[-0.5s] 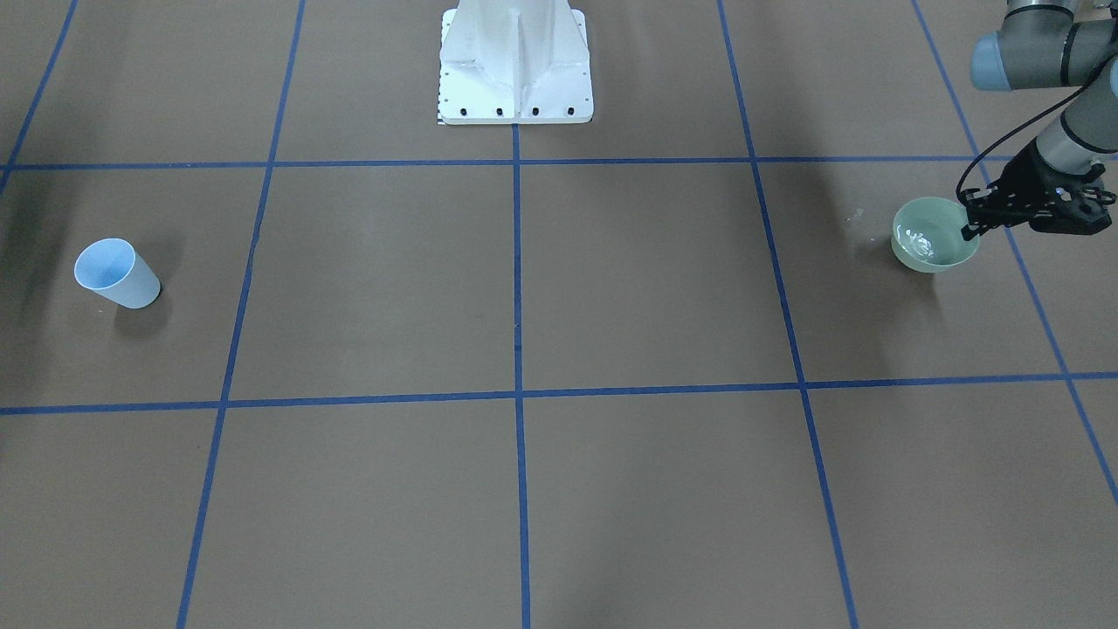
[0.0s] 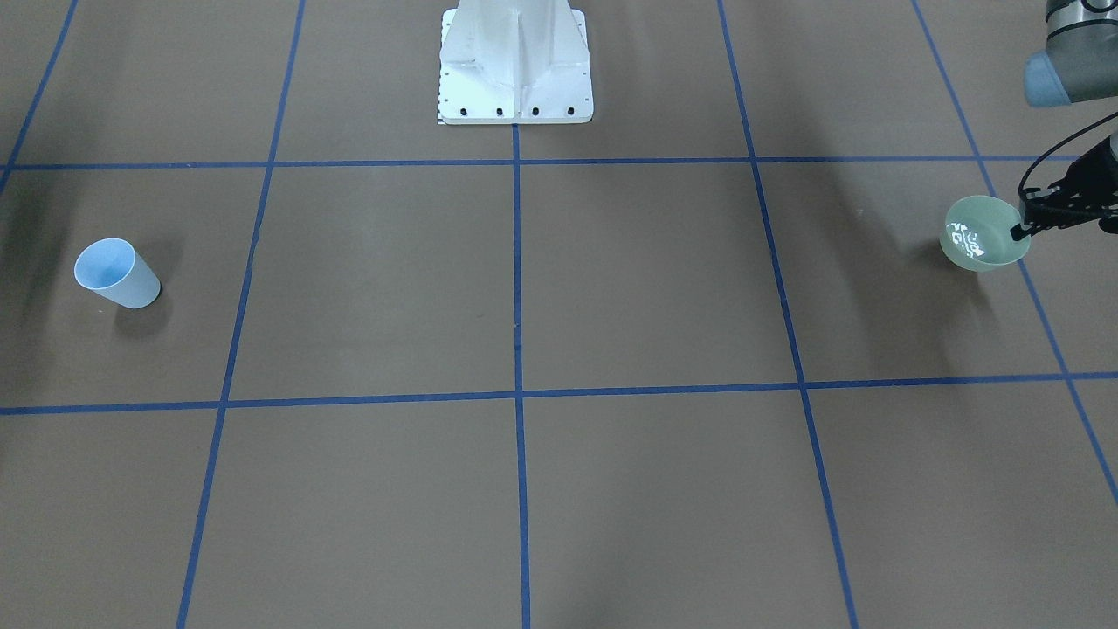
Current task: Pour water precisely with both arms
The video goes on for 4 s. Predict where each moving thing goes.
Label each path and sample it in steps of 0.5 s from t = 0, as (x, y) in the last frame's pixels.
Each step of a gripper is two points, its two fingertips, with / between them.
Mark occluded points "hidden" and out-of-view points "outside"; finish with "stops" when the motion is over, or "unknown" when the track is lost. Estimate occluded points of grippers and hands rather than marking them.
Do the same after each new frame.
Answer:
robot's left gripper: (1015, 238)/(1014, 238) (1048, 242)/(1006, 237) (1074, 261)/(1016, 254) outside outside outside outside outside outside

